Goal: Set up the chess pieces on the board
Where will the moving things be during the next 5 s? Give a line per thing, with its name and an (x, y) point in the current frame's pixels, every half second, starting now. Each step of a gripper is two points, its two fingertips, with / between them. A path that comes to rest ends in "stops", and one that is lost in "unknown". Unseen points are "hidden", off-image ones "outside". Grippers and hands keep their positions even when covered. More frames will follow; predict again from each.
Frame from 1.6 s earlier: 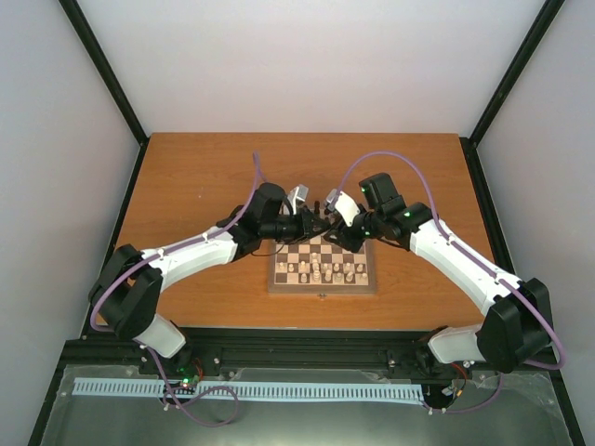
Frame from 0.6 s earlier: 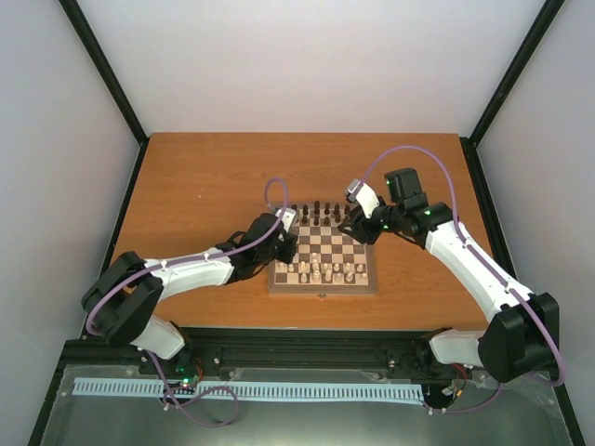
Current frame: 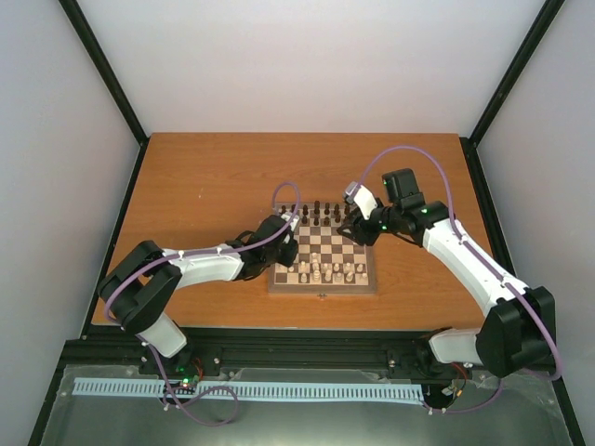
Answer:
white rook: (314, 257) (314, 257) (314, 257) (315, 259) (317, 261) (316, 254) (315, 232) (311, 231) hidden hidden hidden
robot's left gripper: (288, 241)/(297, 245) (281, 225)/(297, 230) (268, 239)/(285, 243) (261, 238)/(279, 240) (260, 239)/(278, 241) (260, 239)/(278, 241) (278, 238)/(295, 243) (299, 243)/(308, 252) (308, 240)/(314, 249) (310, 238)/(316, 248) (317, 244)/(323, 257)
robot's right gripper: (338, 231)/(347, 219) (335, 240)/(341, 230) (312, 247)/(317, 237) (310, 257)/(315, 248) (312, 258)/(315, 250) (311, 249)/(313, 247) (314, 227)/(316, 225) (309, 227)/(311, 226) (307, 232)/(309, 230) stops

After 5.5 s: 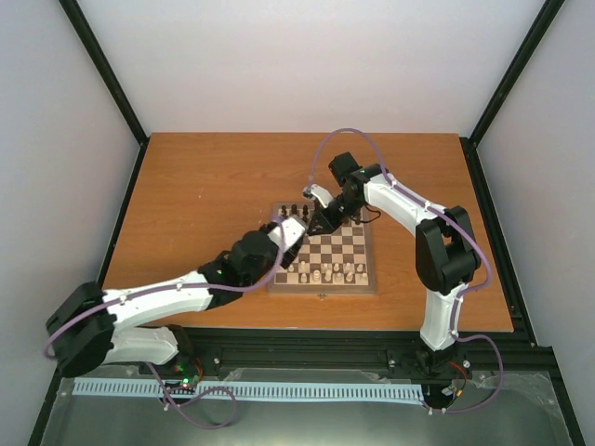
robot's left gripper: (292, 219)/(305, 230) (221, 193)/(251, 192) (191, 222)/(211, 207) (185, 215)/(205, 199) (185, 215)/(205, 199) (188, 214)/(206, 200) (244, 228)/(261, 228) (268, 246)/(282, 252) (274, 243)/(286, 249) (277, 245)/(287, 251) (282, 245)/(290, 250)
robot's right gripper: (309, 234)/(310, 232) (300, 240)/(301, 237) (277, 271)/(278, 267) (278, 280)/(278, 276) (276, 281)/(277, 275) (275, 277)/(277, 264) (316, 231)/(323, 218) (317, 237)/(324, 224) stops

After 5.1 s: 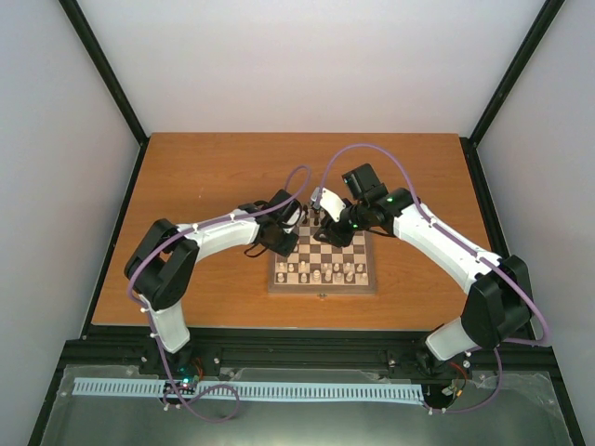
white knight: hidden hidden hidden (302, 235) (304, 238) (305, 240) (298, 248) hidden hidden hidden hidden
robot's left gripper: (283, 244)/(292, 249) (283, 246)/(288, 249) (286, 235)/(291, 238) (298, 238)/(303, 242) (303, 241)/(307, 245) (296, 237)/(307, 246) (260, 212)/(287, 221) (202, 225)/(233, 228) stops
robot's right gripper: (315, 237)/(322, 225) (318, 235)/(325, 223) (320, 219)/(328, 211) (301, 235)/(305, 232) (302, 238)/(304, 236) (303, 239)/(304, 238) (305, 238)/(307, 236) (285, 270)/(286, 267) (289, 276)/(289, 273) stops

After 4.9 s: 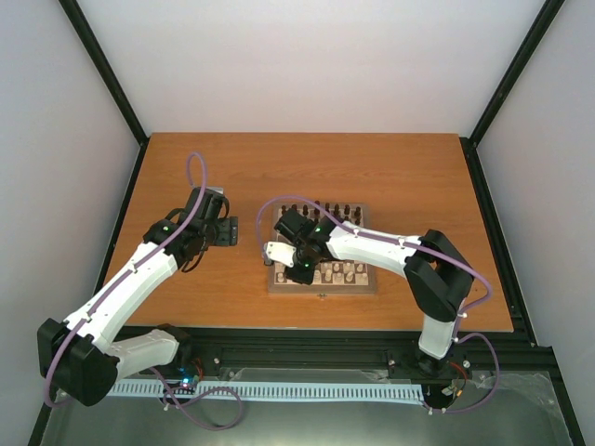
robot's left gripper: (201, 224)/(233, 226) (203, 225)/(234, 227) (204, 225)/(235, 227) (205, 226)/(236, 228) (206, 226)/(236, 229) (207, 226)/(238, 229) (208, 227)/(238, 230) (209, 227)/(239, 230) (209, 227)/(239, 230) (209, 218)/(243, 222) (205, 195)/(243, 203)
robot's right gripper: (289, 278)/(290, 273) (290, 269)/(293, 259) (292, 250)/(297, 238) (293, 252)/(296, 245) (294, 250)/(295, 247) (313, 249)/(315, 246) (314, 263)/(316, 260) (314, 269)/(315, 265) (316, 262)/(320, 255) (378, 213)/(397, 199) (411, 187)/(452, 177)

